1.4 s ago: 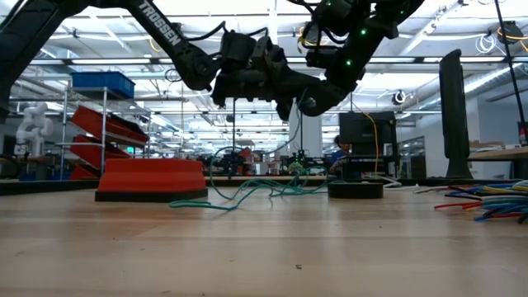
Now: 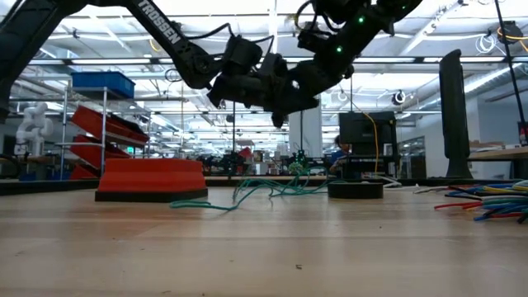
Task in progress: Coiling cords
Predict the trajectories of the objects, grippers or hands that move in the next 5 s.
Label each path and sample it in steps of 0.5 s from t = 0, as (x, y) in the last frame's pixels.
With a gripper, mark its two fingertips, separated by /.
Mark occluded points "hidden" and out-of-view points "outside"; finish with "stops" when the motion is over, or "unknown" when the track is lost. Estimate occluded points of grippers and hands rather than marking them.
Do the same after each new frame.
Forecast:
black spool: (295, 86) (290, 68) (284, 50) (279, 36) (275, 28) (271, 20) (268, 15) (267, 14) (266, 11) (265, 6) (264, 2)
green cord: (267, 180) (268, 177) (269, 175) (271, 173) (277, 172) (282, 171) (286, 170) stops
robot's left gripper: (319, 105)/(319, 105) (322, 95)/(322, 95) (305, 78)/(305, 77) (290, 69)/(291, 67) (284, 81)/(284, 79) (278, 84)/(278, 82) (283, 102)/(281, 98) (293, 95)/(292, 88) (297, 97)/(297, 91) (303, 95)/(303, 88) (302, 102)/(304, 96)
robot's right gripper: (301, 100)/(301, 100) (298, 91)/(298, 91) (287, 77)/(287, 77) (273, 48)/(273, 48) (268, 39)/(268, 39) (267, 35)/(267, 35) (267, 38)/(267, 38) (265, 36)/(265, 36) (261, 28)/(261, 28) (255, 13)/(255, 13) (253, 7)/(253, 7)

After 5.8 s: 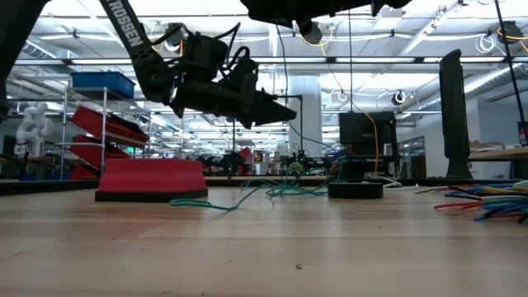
black spool: (258, 2) (261, 18) (280, 33) (297, 50) (309, 67) (304, 83) (295, 85) (288, 80) (281, 76) (274, 71) (272, 68)
green cord: (282, 168) (277, 171) (273, 172) (270, 172) (269, 171) (271, 170) stops
robot's left gripper: (296, 116)/(296, 116) (283, 124)/(284, 124) (273, 125)/(273, 125) (268, 104)/(268, 104) (262, 90)/(262, 90) (265, 80)/(265, 80) (275, 60)/(275, 60) (279, 58)/(279, 58) (277, 78)/(277, 78) (276, 83)/(276, 83) (283, 70)/(283, 70)
robot's right gripper: (253, 14)/(253, 14) (258, 40)/(258, 40) (281, 56)/(281, 56) (303, 76)/(303, 76) (316, 86)/(316, 86) (316, 101)/(316, 101) (305, 102)/(305, 102) (291, 97)/(291, 97) (282, 92)/(282, 92) (279, 88)/(279, 88) (273, 87)/(273, 87)

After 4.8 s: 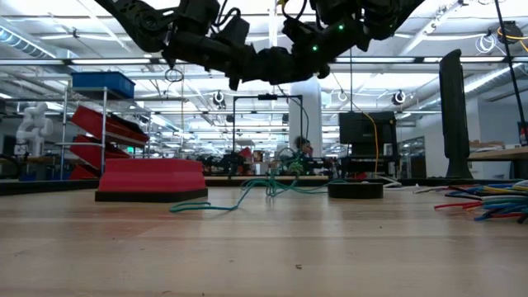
black spool: (273, 65) (271, 73) (264, 64) (268, 56) (271, 40) (273, 12) (277, 2) (277, 7) (278, 11) (285, 33) (299, 63)
green cord: (275, 170) (275, 171) (274, 172) (272, 171) (270, 169) (266, 165) (264, 164) (262, 164) (261, 165) (260, 167) (259, 172)
robot's left gripper: (281, 74)/(281, 74) (283, 75)/(283, 75) (281, 93)/(281, 93) (278, 98)/(278, 98) (280, 90)/(281, 89) (278, 75)/(280, 74) (283, 92)/(284, 91) (278, 99)/(279, 98) (280, 119)/(280, 117) (273, 119)/(273, 119) (264, 119)/(264, 119)
robot's right gripper: (273, 82)/(273, 82) (268, 91)/(268, 91) (264, 84)/(264, 84) (270, 83)/(270, 83) (269, 65)/(269, 65) (272, 30)/(272, 30) (274, 21)/(274, 21) (275, 27)/(275, 27) (275, 28)/(275, 28) (285, 54)/(285, 54) (304, 83)/(304, 83)

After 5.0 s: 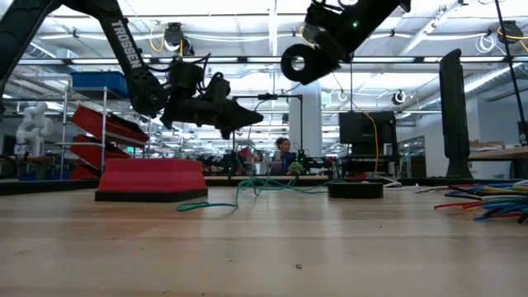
black spool: (299, 63) (310, 85) (303, 96) (293, 91) (282, 80) (271, 69) (274, 62) (281, 66) (283, 66) (280, 59) (283, 46)
green cord: (259, 172) (264, 174) (270, 173) (273, 174) (275, 175) (273, 176) (272, 176) (272, 176) (272, 176) (276, 175) (282, 173)
robot's left gripper: (264, 119)/(264, 119) (264, 93)/(264, 93) (269, 75)/(269, 75) (289, 66)/(289, 66) (296, 70)/(296, 70) (294, 89)/(294, 89) (288, 99)/(288, 99) (280, 101)/(280, 101) (277, 99)/(277, 99) (278, 110)/(280, 108) (295, 113)/(297, 108)
robot's right gripper: (304, 83)/(304, 83) (321, 99)/(321, 99) (314, 113)/(314, 113) (302, 109)/(302, 109) (288, 96)/(288, 96) (279, 87)/(279, 87) (272, 81)/(272, 81) (287, 83)/(287, 83) (294, 86)/(294, 86) (291, 78)/(291, 78) (293, 64)/(293, 64)

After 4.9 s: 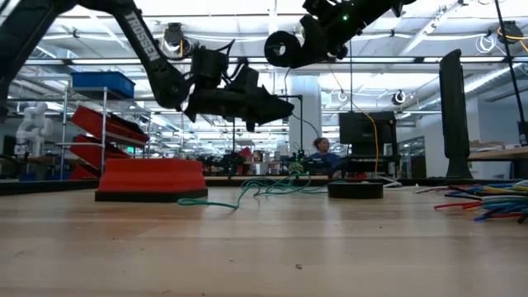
black spool: (282, 49) (284, 39) (284, 39) (284, 39) (284, 39) (284, 40) (285, 42) (285, 44) (296, 59) (307, 74) (314, 82)
robot's left gripper: (292, 112)/(294, 108) (302, 114)/(304, 110) (313, 116)/(316, 111) (321, 112)/(322, 107) (322, 116)/(324, 110) (330, 108)/(332, 101) (332, 116)/(334, 114) (327, 120)/(327, 120) (312, 138)/(312, 138) (303, 137)/(303, 137) (298, 137)/(298, 137)
robot's right gripper: (292, 66)/(292, 66) (294, 57)/(294, 57) (294, 57)/(294, 57) (294, 57)/(294, 57) (294, 58)/(294, 58) (294, 58)/(294, 58) (294, 58)/(294, 58) (296, 61)/(296, 61) (308, 79)/(308, 79) (327, 95)/(327, 95) (324, 93)/(324, 93)

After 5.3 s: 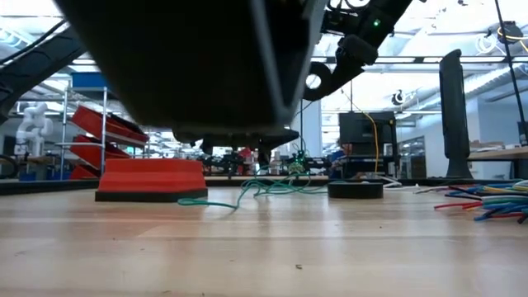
black spool: (314, 81) (328, 90) (326, 91) (322, 92) (312, 90) (301, 87) (296, 81) (293, 74) (292, 60) (291, 45) (290, 30)
robot's left gripper: (298, 136)/(298, 136) (298, 120)/(298, 120) (302, 95)/(302, 95) (304, 91)/(304, 91) (310, 82)/(310, 82) (314, 95)/(314, 95) (314, 88)/(314, 88) (307, 82)/(307, 81) (304, 80)/(305, 79) (301, 70)/(301, 70) (304, 58)/(304, 57)
robot's right gripper: (327, 94)/(327, 94) (343, 100)/(343, 100) (342, 102)/(342, 102) (339, 98)/(339, 98) (329, 92)/(329, 92) (316, 95)/(316, 95) (309, 97)/(309, 97) (297, 92)/(297, 92) (294, 90)/(294, 90) (292, 73)/(292, 73) (288, 53)/(288, 53)

